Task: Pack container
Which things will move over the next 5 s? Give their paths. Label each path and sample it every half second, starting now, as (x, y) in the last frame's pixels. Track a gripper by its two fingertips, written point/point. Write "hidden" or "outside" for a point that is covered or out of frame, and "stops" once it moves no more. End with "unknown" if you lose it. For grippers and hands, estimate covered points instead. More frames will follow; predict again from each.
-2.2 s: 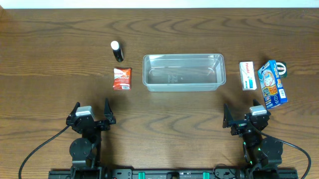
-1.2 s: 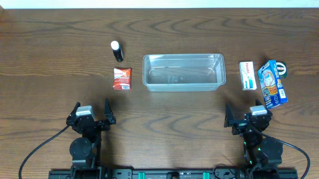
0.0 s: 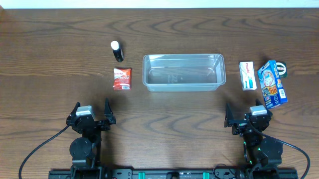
robot's right gripper: (227, 104)/(254, 100) (227, 104)/(254, 100) (227, 104)/(254, 100) (227, 103)/(255, 98) (228, 99)/(257, 92) (255, 73)/(291, 69) (281, 63)/(310, 63) (276, 67)/(302, 66) (272, 77)/(291, 77) (270, 85)/(285, 86) (271, 85)/(281, 86)

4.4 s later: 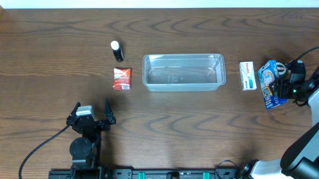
blue Kool Fever box: (273, 85) (273, 85) (273, 85) (273, 75) (273, 65) (242, 56) (201, 52) (198, 66) (195, 71) (195, 73) (194, 76)
robot's right gripper: (270, 85)/(285, 86) (272, 86)/(283, 86) (269, 85)/(279, 85) (271, 83)/(276, 83) (278, 74)/(282, 74) (246, 37)/(250, 35) (204, 51)/(206, 46) (199, 63)/(200, 59) (197, 67)/(197, 64) (196, 71)/(197, 68) (196, 74)/(196, 70)

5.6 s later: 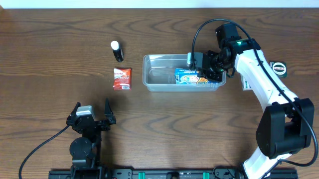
blue Kool Fever box: (197, 78) (196, 80) (195, 84) (196, 85) (196, 82) (195, 78) stops
robot's right gripper: (198, 76)/(199, 72) (197, 79)/(197, 76) (197, 82)/(197, 79) (198, 85)/(198, 75) (197, 81)/(198, 66) (197, 71)/(203, 55) (186, 68)/(192, 58) (195, 60)/(205, 53) (239, 63)/(261, 59) (237, 74)/(257, 72) (235, 75)/(255, 72)

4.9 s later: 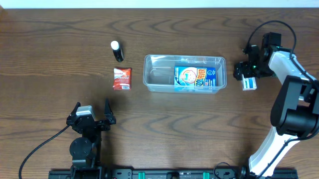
white Panadol box: (248, 76) (247, 76) (247, 64) (232, 57) (194, 66) (189, 74) (193, 78) (194, 78) (192, 80) (192, 81) (191, 82)
robot's right gripper: (235, 75)/(255, 73) (240, 76)/(250, 75) (243, 73)/(252, 72) (218, 53)/(228, 46) (182, 71)/(187, 61) (184, 80)/(186, 71) (192, 79)/(195, 71) (191, 82)/(193, 74) (188, 83)/(189, 75) (188, 85)/(189, 76) (187, 89)/(189, 76)

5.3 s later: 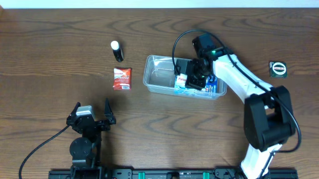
small dark green box: (278, 69) hidden hidden hidden (278, 69) (278, 69) (276, 69) (274, 64) (255, 55) (216, 54) (210, 62)
robot's right gripper: (186, 87)/(189, 74) (219, 51)/(236, 38) (261, 63)/(285, 61) (267, 71)/(290, 71) (269, 66)/(291, 66) (263, 68)/(285, 69) (267, 68)/(281, 69) (268, 66)/(282, 67) (250, 50)/(265, 51) (206, 53)/(221, 52) (196, 66)/(213, 66)

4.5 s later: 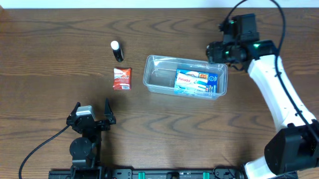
small dark green box: (216, 54) (210, 62) (208, 70) (209, 69) (212, 74) (214, 73) (214, 75) (215, 76) (215, 76) (215, 76) (219, 70)
robot's right gripper: (206, 53)/(221, 52) (196, 66)/(213, 66) (201, 71)/(218, 72) (203, 70)/(219, 70) (209, 75)/(219, 73) (210, 73)/(222, 69) (209, 75)/(219, 71) (212, 76)/(219, 72) (213, 75)/(218, 73) (214, 75)/(217, 74) (216, 66)/(219, 65)

